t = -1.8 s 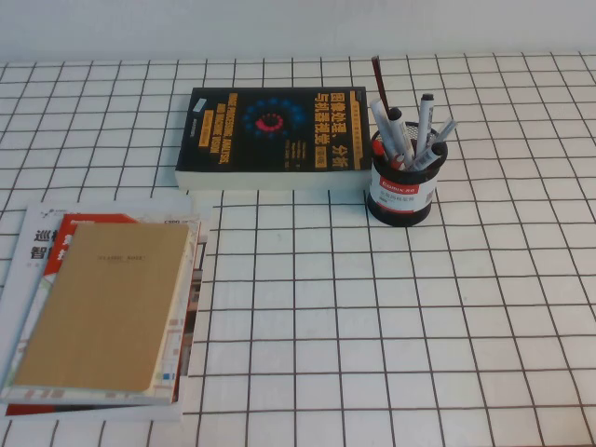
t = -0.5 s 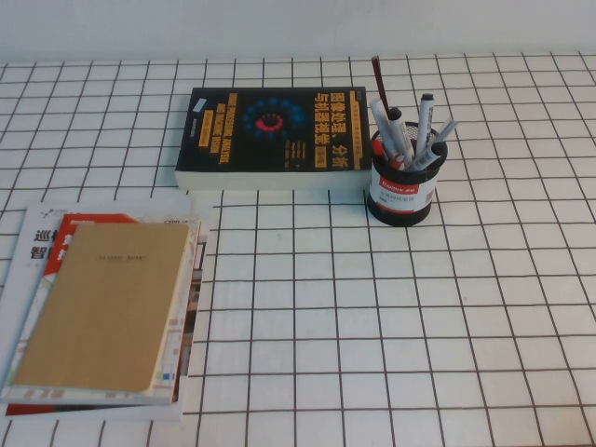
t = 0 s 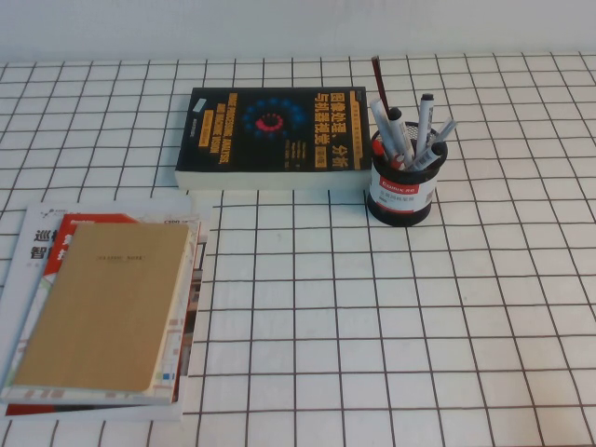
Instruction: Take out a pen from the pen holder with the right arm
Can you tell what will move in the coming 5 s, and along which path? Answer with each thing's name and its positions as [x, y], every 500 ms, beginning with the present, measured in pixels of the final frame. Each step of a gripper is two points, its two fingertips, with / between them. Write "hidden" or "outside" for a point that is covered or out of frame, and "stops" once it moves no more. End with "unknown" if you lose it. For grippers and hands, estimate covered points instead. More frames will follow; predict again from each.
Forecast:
black robot gripper: outside outside outside outside [468, 246]/[479, 177] [404, 185]/[415, 133] [341, 124]/[352, 89] [339, 111]/[350, 80] [342, 105]/[358, 76] [344, 93]/[366, 63] [348, 63]/[371, 31]

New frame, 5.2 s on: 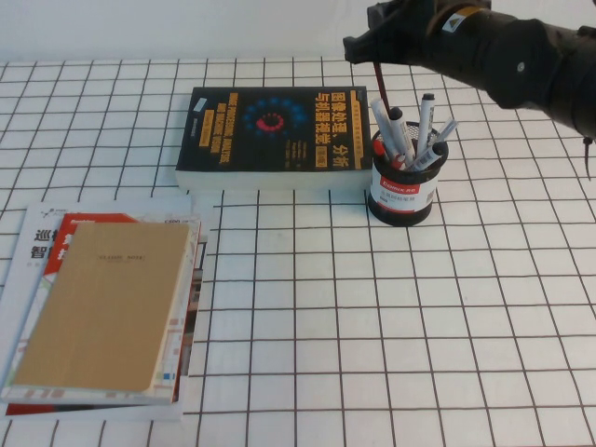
dark red pencil: [390, 127] [390, 127] [390, 127] [390, 127] [392, 126] [396, 104] [399, 82] [423, 63] [351, 265] [264, 318] [280, 310]
black robot gripper: [350, 52]/[372, 20] [359, 97]/[371, 67] [361, 106]/[366, 77] [358, 114]/[367, 87] [372, 102]/[378, 88] [382, 67]/[389, 55] [393, 32]/[400, 22] outside [335, 173]/[341, 164] [258, 242]/[264, 235] [277, 242]/[285, 237]

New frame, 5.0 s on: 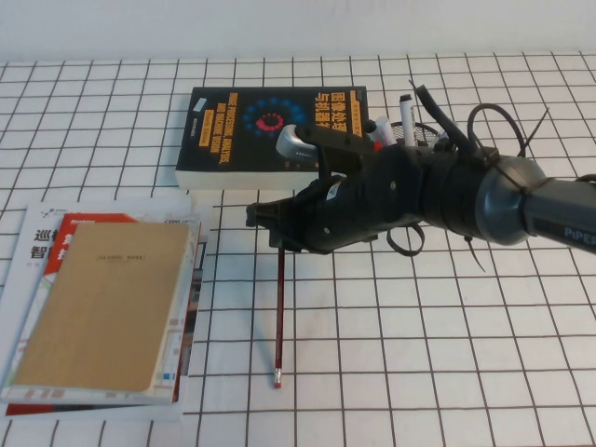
black robot gripper: [277, 242]/[285, 237] [281, 242]/[275, 230] [323, 205]/[313, 186] [428, 250]/[431, 219] [473, 347]/[471, 308] outside outside outside outside outside outside

